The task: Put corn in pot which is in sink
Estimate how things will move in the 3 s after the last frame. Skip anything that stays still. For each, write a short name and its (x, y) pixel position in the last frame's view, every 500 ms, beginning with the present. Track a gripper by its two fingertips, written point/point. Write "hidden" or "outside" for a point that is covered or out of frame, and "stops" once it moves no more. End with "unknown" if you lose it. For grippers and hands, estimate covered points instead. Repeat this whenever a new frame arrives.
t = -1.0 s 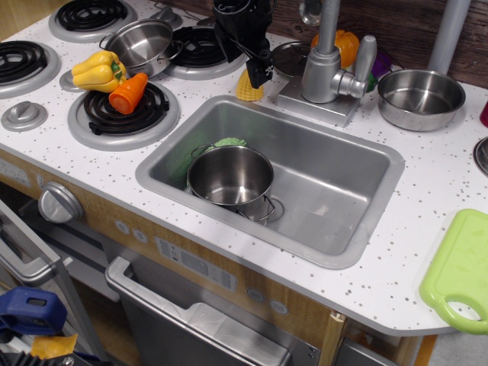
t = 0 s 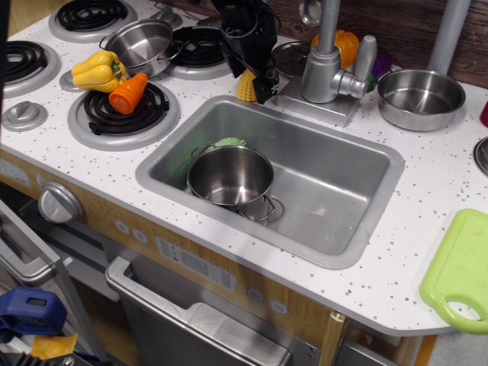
yellow toy corn: (250, 85) (248, 84) (239, 83) (243, 91) (251, 115) (233, 147) (217, 200)
black gripper: (236, 77)/(261, 103) (240, 84)/(256, 100) (229, 84)/(246, 99) (233, 93)/(255, 109) (239, 118)/(265, 135) (220, 138)/(253, 156) (213, 136)/(258, 162)

